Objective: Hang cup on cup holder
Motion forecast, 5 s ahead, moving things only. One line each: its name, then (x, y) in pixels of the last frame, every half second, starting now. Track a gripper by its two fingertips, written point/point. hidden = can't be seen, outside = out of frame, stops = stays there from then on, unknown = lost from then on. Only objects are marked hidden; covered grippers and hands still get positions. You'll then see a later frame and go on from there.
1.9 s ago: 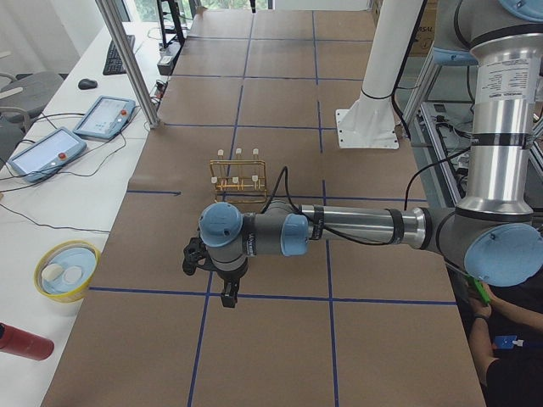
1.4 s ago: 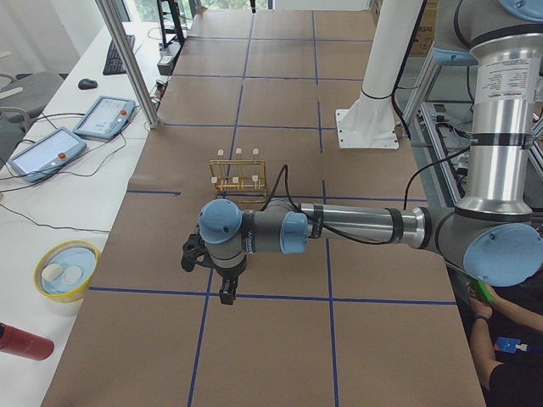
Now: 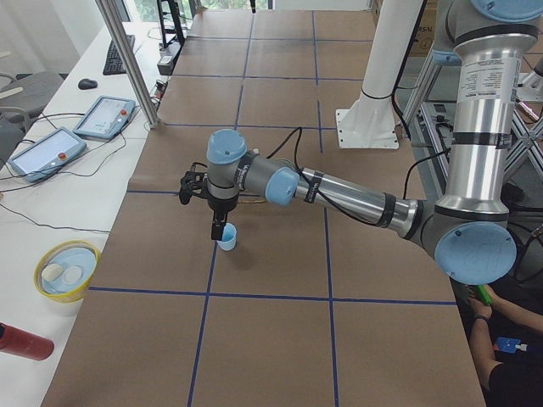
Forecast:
robot's left gripper: (218, 239)/(224, 213) (227, 222)/(230, 199) (238, 230)/(239, 208) (244, 232)/(241, 210) (241, 237)/(236, 214) (237, 239)/(232, 216) (236, 240)/(231, 218) (233, 241)/(228, 219) (232, 247)/(227, 226) (229, 248)/(224, 227) (229, 250)/(223, 229)

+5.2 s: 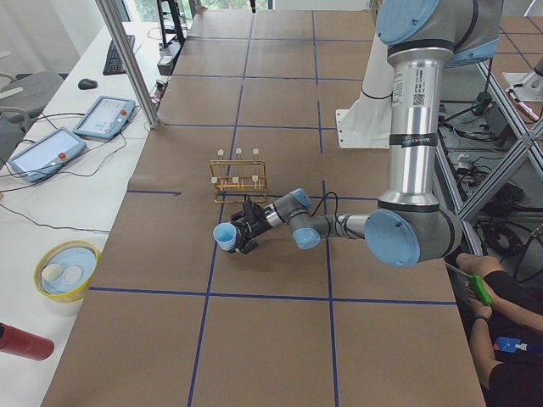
light blue cup: (225, 237) (225, 237) (225, 237) (223, 237) (222, 236) (219, 224) (221, 207) (229, 183) (233, 165) (235, 159) (236, 157)
robot's left gripper: (229, 252)/(224, 231) (229, 254)/(224, 234) (229, 254)/(223, 234) (227, 253)/(222, 234) (222, 249)/(218, 234) (214, 238)/(211, 222) (221, 219)/(220, 201) (227, 189)/(225, 169) (233, 165)/(228, 150) (235, 155)/(228, 146) (236, 150)/(227, 147)

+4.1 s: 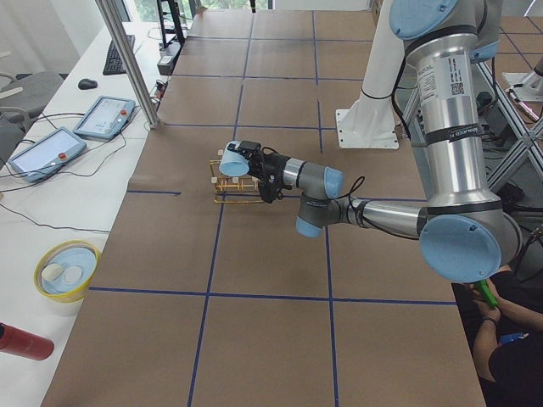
light blue cup: (234, 160) (235, 158) (237, 156) (239, 156) (243, 162) (248, 168) (251, 169) (253, 167) (255, 166) (255, 167) (254, 173)
robot's left gripper: (234, 161)/(229, 148) (236, 154)/(228, 146) (236, 149)/(226, 147) (238, 150)/(229, 154) (241, 160)/(235, 168) (246, 162)/(242, 172) (248, 160)/(245, 171) (250, 159)/(247, 169) stops

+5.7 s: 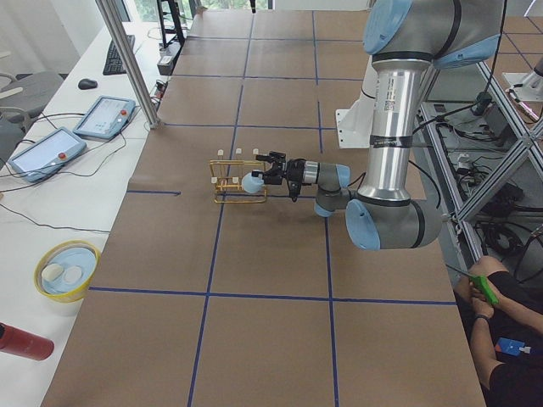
robot's left gripper: (255, 158)/(251, 173) (256, 156)/(252, 171) (258, 154)/(252, 165) (256, 151)/(248, 150) (245, 143)/(238, 132) (229, 146)/(224, 127) (216, 170)/(210, 145) (217, 205)/(211, 177) (213, 236)/(208, 206) (210, 267)/(208, 237) (222, 292)/(225, 262)

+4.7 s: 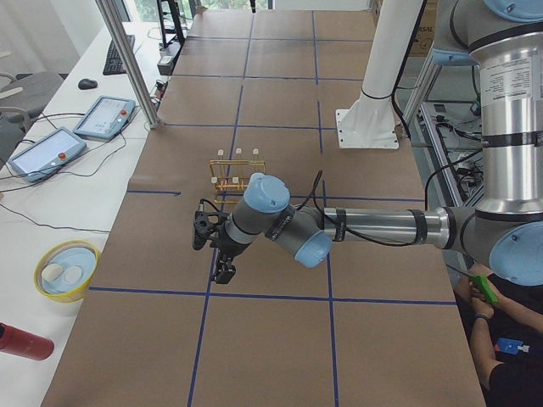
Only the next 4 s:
robot's left gripper: (213, 278)/(213, 248) (229, 300)/(233, 269) (240, 305)/(245, 273) (247, 295)/(253, 265) (250, 294)/(255, 264) stops

